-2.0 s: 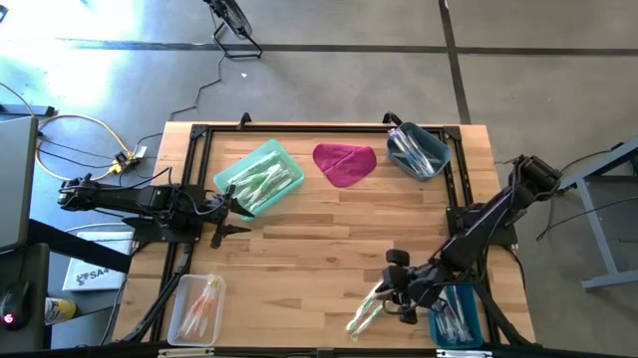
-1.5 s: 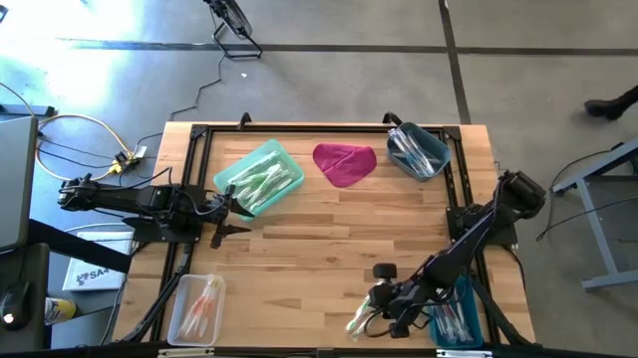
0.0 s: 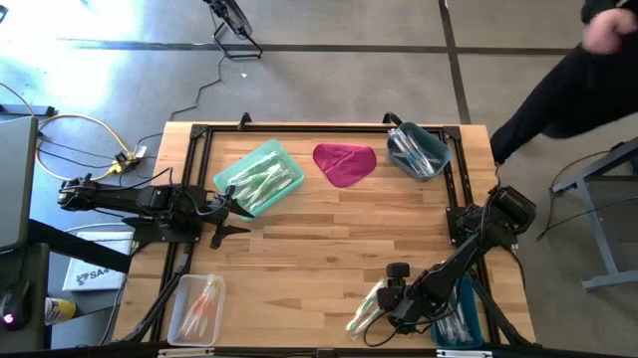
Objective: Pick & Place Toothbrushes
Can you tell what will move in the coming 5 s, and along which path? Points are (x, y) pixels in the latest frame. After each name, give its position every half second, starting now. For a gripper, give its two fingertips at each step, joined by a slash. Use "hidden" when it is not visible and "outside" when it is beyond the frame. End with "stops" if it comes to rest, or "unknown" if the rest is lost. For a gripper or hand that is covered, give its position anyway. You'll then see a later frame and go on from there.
wrapped green toothbrush: (372, 316) (371, 313) (369, 302) (367, 310) (361, 287) (334, 250) (322, 232) (310, 214) (298, 196) (291, 195) (290, 195)
wrapped green toothbrush: (365, 305) (364, 303) (360, 292) stops
robot's left gripper: (254, 218)/(251, 231) (254, 218)/(251, 231) (254, 218)/(251, 231) (254, 218)/(251, 231) (254, 218)/(251, 230) (254, 218)/(252, 230) (254, 218)/(252, 230) (257, 196)/(258, 208) (256, 187)/(257, 200) (260, 188)/(261, 202) (269, 191)/(268, 206)
robot's right gripper: (389, 307)/(388, 295) (389, 305)/(389, 296) (389, 302)/(389, 301) (388, 308)/(388, 308) (372, 286)/(372, 286) (350, 252)/(350, 252) (329, 222)/(329, 222) (322, 204)/(322, 204) (311, 202)/(311, 202) (300, 201)/(300, 201) (299, 201)/(299, 201)

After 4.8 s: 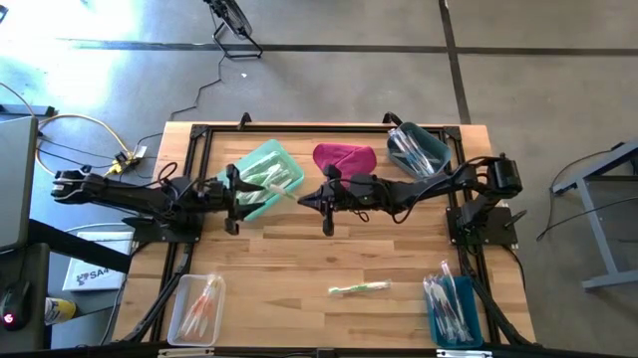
wrapped green toothbrush: (290, 195) (290, 195) (290, 196) (290, 197) (291, 197) (291, 197) (290, 197) (276, 188) (261, 180) (255, 177) (256, 178)
robot's left gripper: (265, 189)/(265, 203) (271, 190)/(271, 205) (278, 187)/(278, 202) (290, 190)/(291, 204) (291, 194)/(291, 200) (291, 196)/(292, 199) (292, 198)/(292, 199) (278, 180)/(278, 182) (255, 174)/(256, 176) (249, 171)/(250, 173) (250, 163)/(251, 164)
robot's right gripper: (299, 201)/(299, 201) (300, 202)/(300, 201) (300, 203)/(300, 203) (301, 203)/(301, 203) (301, 203)/(301, 203) (301, 204)/(301, 203) (300, 210)/(301, 200) (311, 211)/(311, 195) stops

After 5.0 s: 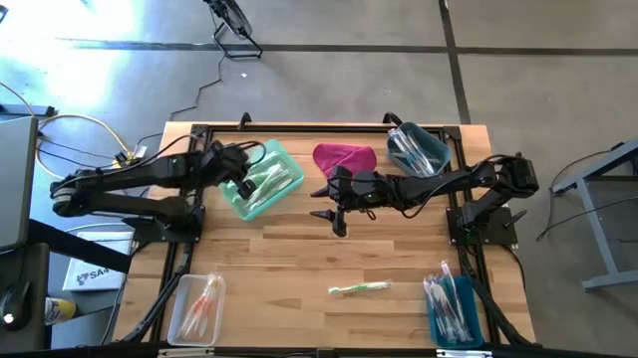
robot's left gripper: (250, 163)/(251, 164) (256, 168)/(257, 169) (256, 166)/(258, 169) (260, 159)/(265, 164) (261, 168)/(264, 174) (258, 176)/(261, 182) (258, 177)/(260, 183) (256, 194)/(257, 201) (251, 206)/(250, 214) stops
robot's right gripper: (311, 212)/(312, 197) (311, 210)/(313, 195) (312, 210)/(314, 194) (312, 210)/(314, 194) (312, 208)/(315, 192) (312, 207)/(315, 191) (312, 207)/(315, 192) (315, 219)/(317, 204) (336, 251)/(337, 234) (365, 284)/(366, 267) (372, 282)/(375, 266)

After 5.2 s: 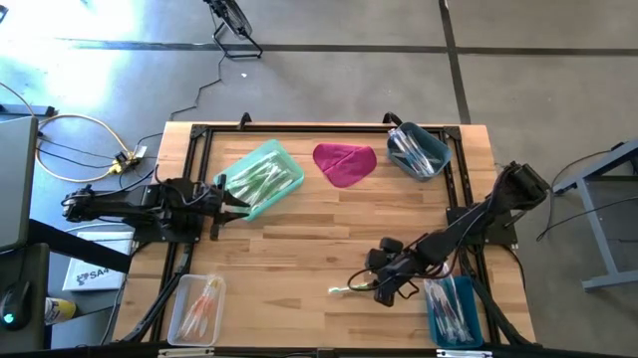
wrapped green toothbrush: (359, 288) (359, 288) (359, 288) (358, 280) (356, 271) (349, 259) (335, 241) (321, 223) (315, 213) (311, 211) (308, 212)
robot's left gripper: (251, 207)/(250, 215) (250, 208)/(249, 216) (250, 208)/(249, 215) (250, 208)/(249, 215) (250, 208)/(249, 215) (250, 208)/(249, 215) (250, 208)/(249, 215) (251, 200)/(250, 208) (261, 192)/(261, 200) (277, 197)/(276, 206) (289, 202)/(287, 210)
robot's right gripper: (368, 285)/(371, 270) (369, 291)/(371, 277) (371, 282)/(374, 270) (369, 272)/(370, 267) (366, 274)/(367, 271) (362, 267)/(362, 267) (348, 245)/(348, 244) (332, 227)/(332, 226) (325, 216)/(325, 215) (321, 213)/(321, 212) (314, 216)/(314, 215)

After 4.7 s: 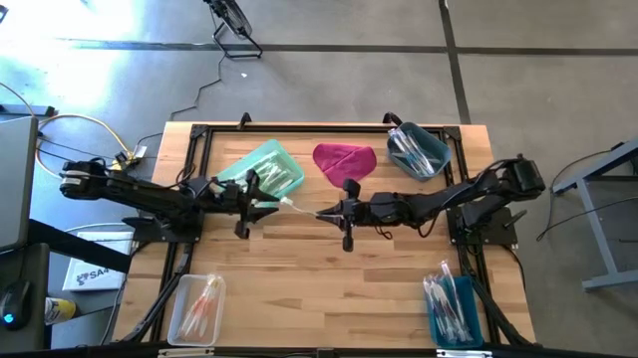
wrapped green toothbrush: (309, 212) (308, 211) (307, 211) (306, 211) (306, 210) (306, 210) (306, 208) (295, 188) (278, 172) (266, 172) (261, 176)
robot's left gripper: (280, 201)/(278, 209) (291, 203)/(289, 212) (294, 203)/(293, 212) (300, 204)/(298, 213) (300, 205)/(299, 212) (300, 208)/(299, 210) (300, 208)/(300, 209) (295, 193)/(295, 194) (274, 167)/(275, 168) (261, 167)/(261, 168) (260, 172)/(260, 173)
robot's right gripper: (318, 215)/(318, 214) (314, 215)/(314, 215) (314, 214)/(314, 214) (314, 215)/(314, 214) (314, 215)/(314, 214) (314, 216)/(315, 214) (315, 226)/(316, 211) (331, 216)/(335, 196) (330, 220)/(335, 202) stops

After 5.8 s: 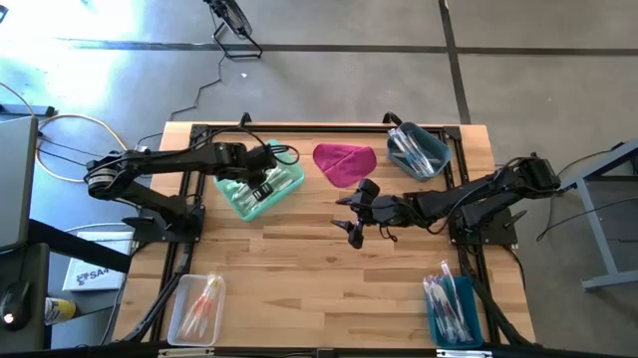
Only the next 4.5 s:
robot's left gripper: (256, 170)/(260, 175) (264, 165)/(269, 173) (271, 161)/(276, 169) (276, 159)/(281, 167) (279, 161)/(281, 165) (282, 162)/(282, 162) (283, 162)/(284, 162) (283, 162)/(283, 162) (281, 165)/(281, 166) (261, 155)/(262, 155)
robot's right gripper: (332, 220)/(337, 203) (332, 220)/(337, 203) (332, 220)/(337, 203) (332, 219)/(337, 203) (334, 213)/(335, 209) (334, 211)/(334, 211) (334, 211)/(334, 211) (334, 211)/(334, 211) (334, 211)/(334, 211) (339, 208)/(339, 208)

